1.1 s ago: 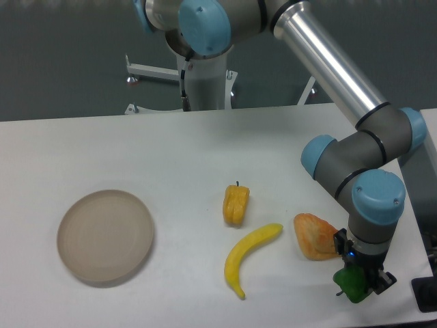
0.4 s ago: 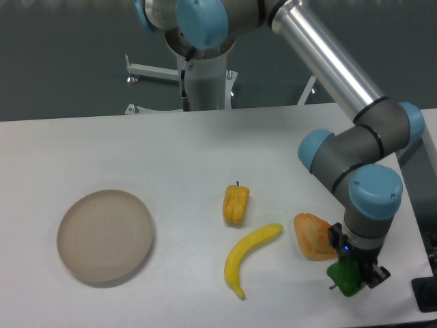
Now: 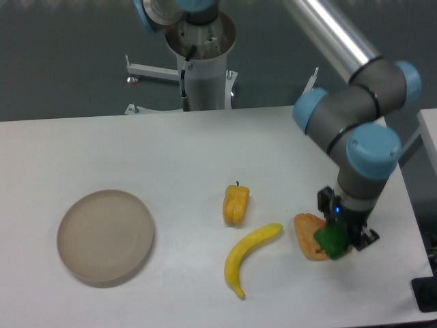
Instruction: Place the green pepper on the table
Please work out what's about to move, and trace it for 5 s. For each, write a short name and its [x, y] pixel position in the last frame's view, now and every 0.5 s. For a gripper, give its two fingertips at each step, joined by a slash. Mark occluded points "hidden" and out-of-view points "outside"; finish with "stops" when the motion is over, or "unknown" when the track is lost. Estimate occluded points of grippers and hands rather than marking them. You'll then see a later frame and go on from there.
green bell pepper: [333, 241] [330, 196] [323, 172] [311, 164] [308, 159] stops
gripper: [342, 245]/[332, 234] [341, 196]/[332, 185] [332, 173]/[324, 162] [319, 168]/[311, 158] [316, 162]/[307, 152] [313, 160]/[305, 150] [314, 160]/[305, 149] [314, 160]/[305, 149] [316, 162]/[304, 146] [328, 164]/[307, 139] [348, 162]/[325, 137]

